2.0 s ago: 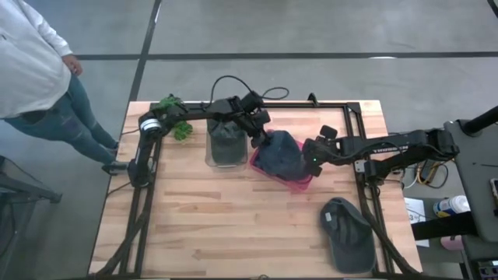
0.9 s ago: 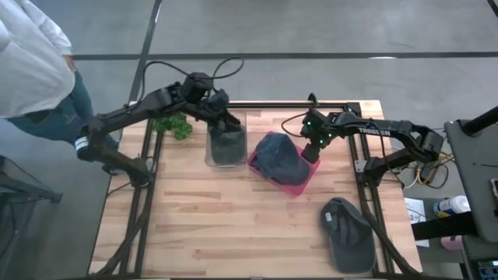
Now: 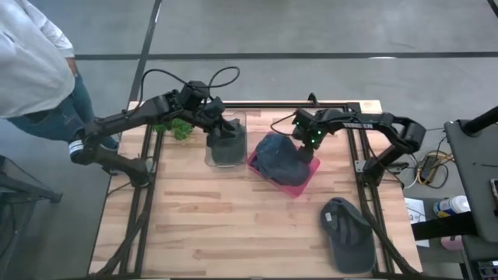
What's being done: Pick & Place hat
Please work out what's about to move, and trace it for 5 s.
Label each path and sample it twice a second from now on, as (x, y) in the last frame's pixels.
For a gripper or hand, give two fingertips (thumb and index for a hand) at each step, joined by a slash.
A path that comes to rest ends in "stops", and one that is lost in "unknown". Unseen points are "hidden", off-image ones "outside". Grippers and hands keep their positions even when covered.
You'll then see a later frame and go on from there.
pink plastic tray: (283, 164) (284, 158) (277, 145) (275, 141) stops
blue denim cap: (281, 159) (281, 153) (275, 142) (272, 137) stops
dark navy cap: (349, 235) (349, 235) (349, 235) (349, 235) (349, 235) (349, 235) (349, 235) (351, 235) (353, 234) (312, 215) (293, 186)
hand on the left: outside outside outside (4, 26)/(10, 18) outside outside (75, 67)/(83, 71) (69, 92)/(75, 101) (77, 96)/(80, 105) outside outside
hand on the right: (75, 74)/(78, 76) (75, 73)/(78, 76) (74, 74)/(77, 76) (73, 73)/(76, 76) (73, 72)/(75, 74) (72, 69)/(75, 71) outside outside outside (90, 45)/(90, 53) (92, 45)/(94, 52)
robot's left gripper: (234, 130)/(235, 136) (232, 122)/(234, 128) (230, 118)/(232, 123) (243, 136)/(246, 141) (243, 169)/(247, 174) (232, 183)/(235, 188) (225, 188)/(226, 195) (219, 191)/(220, 198) (219, 191)/(220, 198) (233, 182)/(234, 190) (240, 172)/(240, 180)
robot's right gripper: (302, 157)/(305, 152) (302, 147)/(302, 147) (296, 142)/(297, 142) (296, 140)/(301, 137) (316, 165)/(319, 158) (322, 200)/(328, 194) (325, 228)/(332, 222) (333, 237)/(340, 229) (337, 230)/(337, 230) (303, 217)/(303, 217) (292, 191)/(292, 191)

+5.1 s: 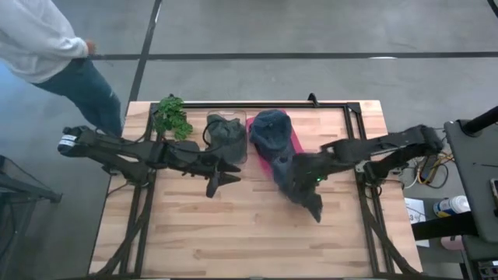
dark navy cap: (291, 180) (283, 189) (277, 207) (279, 212) (279, 215) (274, 223) (273, 224) (274, 223) (274, 219) (274, 215) (275, 212)
hand on the left: outside (85, 75)/(89, 81) (81, 95)/(82, 100) (77, 100)/(80, 104) (75, 98)/(79, 102) (74, 99)/(78, 103) (71, 106)/(74, 110) (68, 104)/(73, 107) (70, 107)/(74, 111) (72, 112)/(75, 115) (75, 116)/(77, 120)
hand on the right: (93, 45)/(95, 52) outside (90, 53)/(92, 59) (89, 59)/(92, 66) (89, 61)/(92, 67) (90, 61)/(93, 66) (90, 61)/(92, 66) (92, 62)/(95, 67) (93, 63)/(97, 68) stops
robot's left gripper: (240, 171)/(241, 178) (243, 173)/(244, 180) (255, 191)/(255, 198) (247, 205)/(247, 212) (258, 211)/(258, 218) (287, 213)/(288, 221) (257, 216)/(256, 225) (263, 221)/(263, 230) (272, 205)/(273, 213) (272, 200)/(274, 208) (270, 206)/(271, 215)
robot's right gripper: (292, 192)/(292, 192) (288, 193)/(288, 193) (290, 217)/(287, 213) (302, 220)/(303, 208) (305, 218)/(309, 210) (297, 221)/(300, 214) (298, 221)/(299, 214) (295, 220)/(296, 213) (287, 220)/(288, 214) (286, 219)/(287, 213) (294, 217)/(294, 210)

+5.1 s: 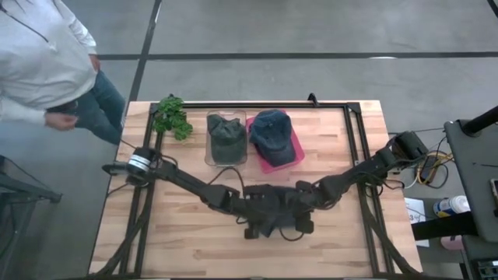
dark navy cap: (275, 211) (278, 211) (280, 211) (281, 211) (281, 211) (278, 200) (275, 190) (276, 155) (273, 133) (271, 136) (271, 138)
hand on the left: (75, 117)/(77, 121) (61, 135)/(65, 140) (61, 139)/(67, 146) (85, 124)/(88, 131) (125, 93)/(127, 98) (152, 91)/(152, 96) (179, 88)/(178, 95) (249, 78)/(249, 84) (335, 68)/(336, 74) (410, 80)/(410, 87) (469, 126)/(467, 137)
hand on the right: (96, 65)/(99, 70) (97, 63)/(99, 69) (103, 60)/(105, 65) (117, 53)/(119, 58) (147, 30)/(147, 37) (181, 24)/(181, 31) (216, 17)/(215, 25) outside outside outside outside
robot's left gripper: (268, 210)/(268, 219) (272, 217)/(272, 226) (269, 213)/(269, 223) (256, 218)/(256, 227) (234, 220)/(233, 230) (215, 208)/(215, 217) (207, 191)/(208, 201) (212, 189)/(212, 199) (212, 177)/(215, 186) (213, 165)/(217, 173) (213, 163)/(218, 170)
robot's right gripper: (293, 216)/(294, 210) (291, 214)/(292, 208) (301, 225)/(298, 218) (303, 240)/(298, 230) (290, 239)/(288, 227) (278, 224)/(279, 216) (271, 211)/(271, 211) (286, 151)/(286, 151) (277, 131)/(277, 131) (271, 133)/(271, 133) (280, 139)/(280, 138)

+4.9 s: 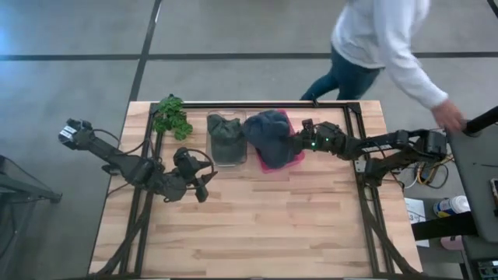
hand on the left: (463, 121)/(461, 131) (493, 149)/(491, 162) (494, 145)/(494, 156) (445, 102)/(443, 109) (451, 75)/(449, 81) (448, 67)/(446, 73) (446, 66)/(442, 72) stops
hand on the right: outside outside outside outside (473, 69)/(469, 79) (463, 65)/(460, 72) (463, 65)/(461, 71) (464, 65)/(463, 71) (463, 65)/(462, 70) stops
robot's left gripper: (213, 163)/(218, 171) (216, 161)/(221, 168) (241, 157)/(246, 164) (255, 119)/(260, 125) (259, 108)/(261, 113) (261, 119)/(262, 124) (263, 116)/(264, 121) (258, 124)/(260, 128) (260, 111)/(262, 117) (247, 133)/(248, 138) (253, 134)/(255, 140)
robot's right gripper: (277, 139)/(277, 139) (286, 135)/(290, 132) (283, 135)/(287, 130) (286, 136)/(290, 129) (282, 144)/(285, 130) (289, 138)/(294, 125) (291, 131)/(296, 117) (280, 141)/(282, 130) (280, 142)/(281, 133) (282, 135)/(283, 126) (283, 140)/(285, 131)

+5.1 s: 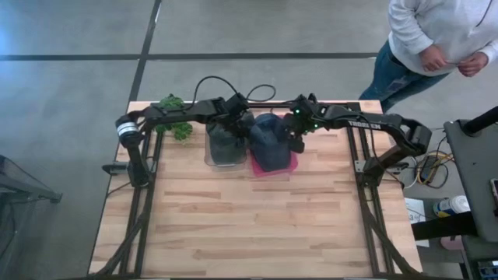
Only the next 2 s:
hand on the left: (447, 62)/(443, 68) (449, 63)/(444, 69) (442, 61)/(436, 66) (433, 58)/(427, 63) (437, 61)/(431, 65)
hand on the right: (459, 63)/(458, 68) (463, 64)/(462, 70) (456, 64)/(456, 71) (448, 65)/(448, 72) (449, 67)/(451, 73)
robot's left gripper: (251, 135)/(252, 141) (239, 127)/(241, 133) (219, 147)/(220, 152) (209, 162)/(206, 168) (206, 170)/(202, 175)
robot's right gripper: (284, 139)/(285, 130) (291, 134)/(294, 124) (311, 146)/(311, 137) (315, 153)/(312, 145) (310, 155)/(307, 148)

